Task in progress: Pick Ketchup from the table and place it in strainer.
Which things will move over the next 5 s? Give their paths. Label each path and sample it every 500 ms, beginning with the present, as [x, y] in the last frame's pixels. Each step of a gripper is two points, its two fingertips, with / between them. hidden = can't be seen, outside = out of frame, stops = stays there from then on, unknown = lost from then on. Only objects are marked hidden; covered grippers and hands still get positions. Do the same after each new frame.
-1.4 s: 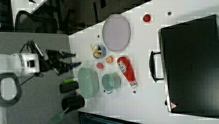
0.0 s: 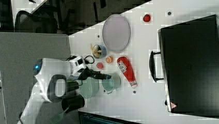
red ketchup bottle: [127, 71] [127, 71] [127, 71] [125, 71] [118, 71] [112, 72] [81, 68] [74, 76] [71, 84] [72, 84] [87, 83]
black two-finger gripper: [104, 75]/[111, 77] [113, 73]/[119, 74] [122, 70]/[127, 71] [125, 69]/[129, 70] [120, 70]/[124, 71] [116, 71]/[119, 72] [86, 68]/[90, 69] [80, 77]/[83, 77] [76, 84]/[78, 85] [75, 85]/[77, 85] [84, 84]/[86, 85]

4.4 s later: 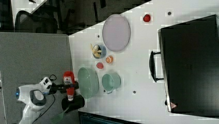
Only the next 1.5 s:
red ketchup bottle: [69, 85] [84, 84] [88, 83] [88, 83]
black two-finger gripper: [74, 85]/[76, 86] [82, 84]/[84, 85] [77, 78]/[81, 81] [67, 71]/[75, 76]

